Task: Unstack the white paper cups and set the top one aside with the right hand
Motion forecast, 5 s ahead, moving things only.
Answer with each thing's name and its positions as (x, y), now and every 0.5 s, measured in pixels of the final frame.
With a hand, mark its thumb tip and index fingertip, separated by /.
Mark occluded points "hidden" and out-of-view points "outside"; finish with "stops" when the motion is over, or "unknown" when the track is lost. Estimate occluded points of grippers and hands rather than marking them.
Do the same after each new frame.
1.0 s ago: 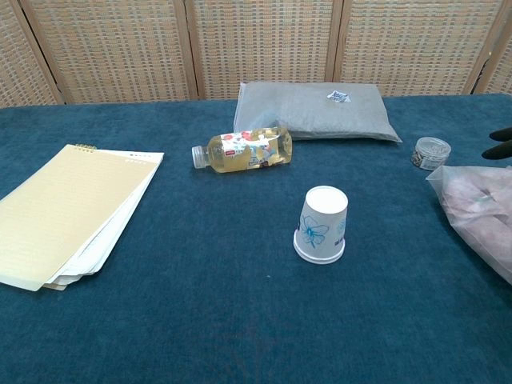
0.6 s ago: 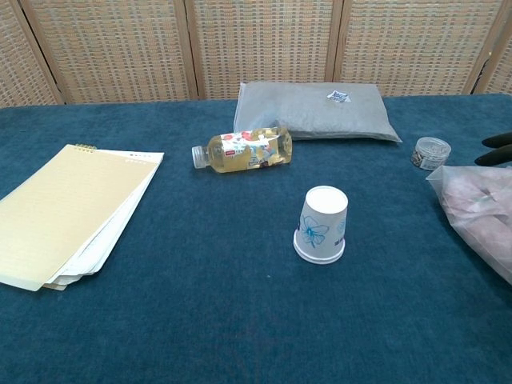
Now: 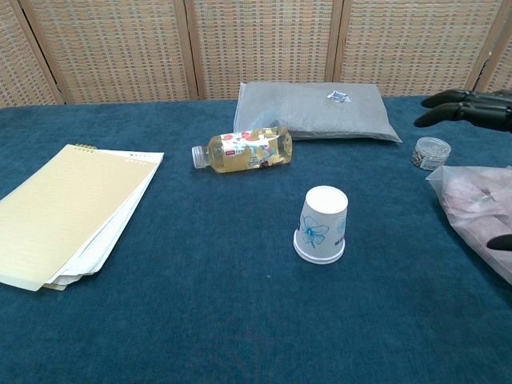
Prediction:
white paper cup with blue flower: (322, 223) (322, 223) (322, 223) (322, 223) (322, 223) (322, 223) (321, 224) (319, 223) (320, 209) (325, 180) (338, 150)
five-fingered robot hand: (487, 244)/(414, 124) (395, 200)/(340, 130) (348, 209)/(301, 157) (345, 217)/(304, 172) (342, 223)/(308, 183) (338, 224)/(306, 186) (337, 227)/(309, 193) (334, 226)/(309, 193) (335, 212)/(309, 178) (342, 183)/(311, 148) (354, 151)/(321, 115)

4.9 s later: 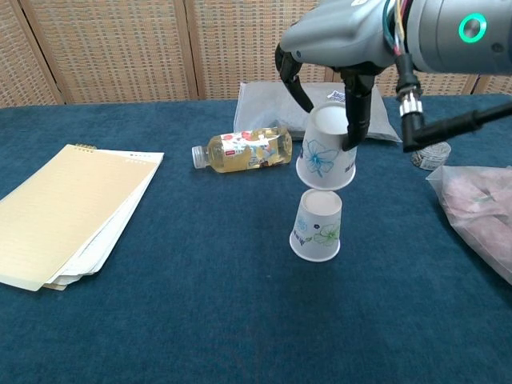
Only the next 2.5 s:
white paper cup with blue flower: (328, 146) (376, 164) (413, 188) (428, 214) (434, 223) (434, 223)
five-fingered robot hand: (345, 148)/(311, 111) (393, 165)/(362, 131) (430, 188)/(402, 155) (449, 212)/(414, 174) (464, 210)/(412, 155) (471, 198)/(412, 126)

